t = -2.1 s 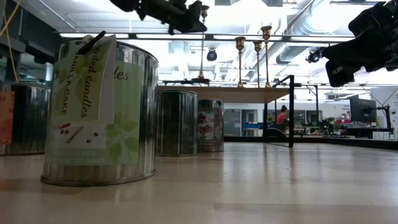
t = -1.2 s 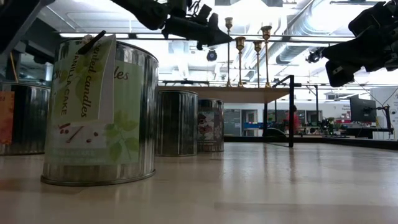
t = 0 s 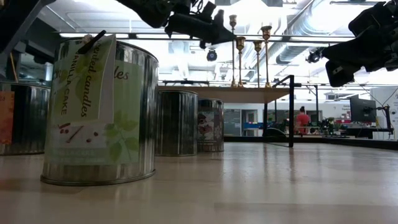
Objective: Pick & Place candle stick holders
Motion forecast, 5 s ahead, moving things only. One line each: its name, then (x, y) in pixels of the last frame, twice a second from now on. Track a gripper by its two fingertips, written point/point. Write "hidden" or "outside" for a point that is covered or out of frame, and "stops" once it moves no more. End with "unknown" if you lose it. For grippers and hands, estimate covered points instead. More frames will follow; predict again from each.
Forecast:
robot's left gripper: (235, 38)/(236, 38) (236, 39)/(237, 39) (237, 45)/(238, 44) (237, 45)/(237, 45) (237, 45)/(237, 45) (236, 45)/(240, 43) (235, 46)/(241, 42) (229, 45)/(235, 40) (208, 42)/(214, 37) (182, 44)/(188, 40) (161, 53)/(168, 47)

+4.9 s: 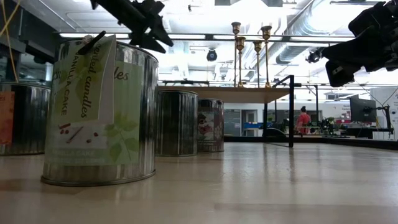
candle tin with orange label: (17, 119) (17, 119) (17, 119) (17, 119) (17, 119) (17, 119) (17, 119) (20, 119) (23, 119) (28, 119) (36, 119)
robot's left gripper: (165, 52)/(172, 46) (141, 54)/(148, 47) (92, 66)/(100, 60) (78, 69)/(69, 61) (79, 76)/(58, 66) (73, 98)/(49, 92) (71, 106)/(51, 102) (67, 106)/(57, 104) (64, 106)/(60, 105) (61, 105)/(61, 105) (61, 97)/(61, 97)

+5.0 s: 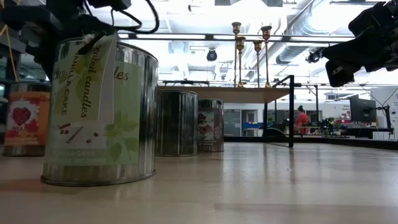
candle tin with orange label: (36, 119) (42, 119) (54, 107) (82, 81) (125, 59) (161, 52) (169, 63) (166, 76) stops
robot's left gripper: (62, 97)/(62, 97) (63, 97)/(63, 97) (73, 88)/(73, 88) (88, 67)/(88, 67) (128, 44)/(128, 44) (161, 41)/(161, 41) (163, 52)/(163, 52) (164, 64)/(164, 64) (161, 69)/(161, 69) stops

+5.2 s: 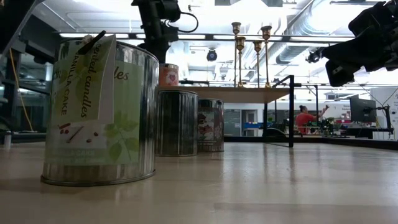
robot's left gripper: (161, 70)/(162, 70) (157, 65)/(161, 66) (150, 53)/(155, 53) (144, 43)/(147, 42) (159, 47)/(158, 43) (176, 65)/(173, 61) (169, 87)/(178, 81) (180, 96)/(191, 89) (183, 105)/(195, 99) (177, 108)/(189, 103) (177, 110)/(189, 106)

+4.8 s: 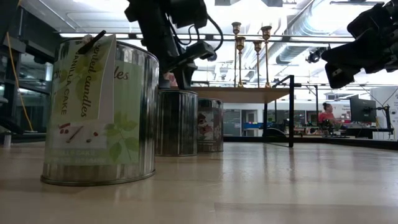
candle tin with pink label: (206, 125) (204, 125) (200, 124) (200, 118) (201, 112) (201, 109) (200, 104) (200, 101) (195, 118) (185, 126) (185, 126)
plain silver candle tin: (175, 123) (175, 123) (168, 123) stops
robot's left gripper: (177, 110)/(189, 106) (180, 109)/(186, 107) (182, 108)/(182, 108) (184, 99)/(184, 99) (186, 94)/(186, 94) (186, 90)/(186, 90) (190, 77)/(190, 77) (189, 75)/(189, 75) (192, 87)/(192, 87) (188, 93)/(188, 93) (193, 74)/(193, 74)

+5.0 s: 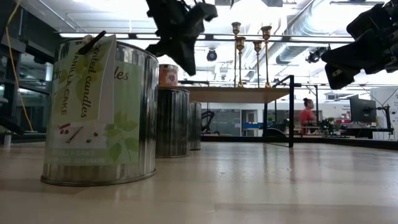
robot's left gripper: (193, 74)/(193, 74) (204, 61)/(204, 61) (183, 68)/(184, 65) (179, 69)/(192, 51) (176, 78)/(195, 57) (167, 85)/(187, 68) (165, 89)/(191, 84) (168, 92)/(197, 90) (168, 99)/(196, 100) (170, 103)/(197, 105) (171, 109)/(197, 111)
robot's right gripper: (322, 58)/(322, 58) (322, 61)/(322, 61) (322, 62)/(321, 62) (322, 62)/(321, 62) (322, 62)/(321, 62) (322, 62)/(321, 62) (321, 63)/(321, 64) stops

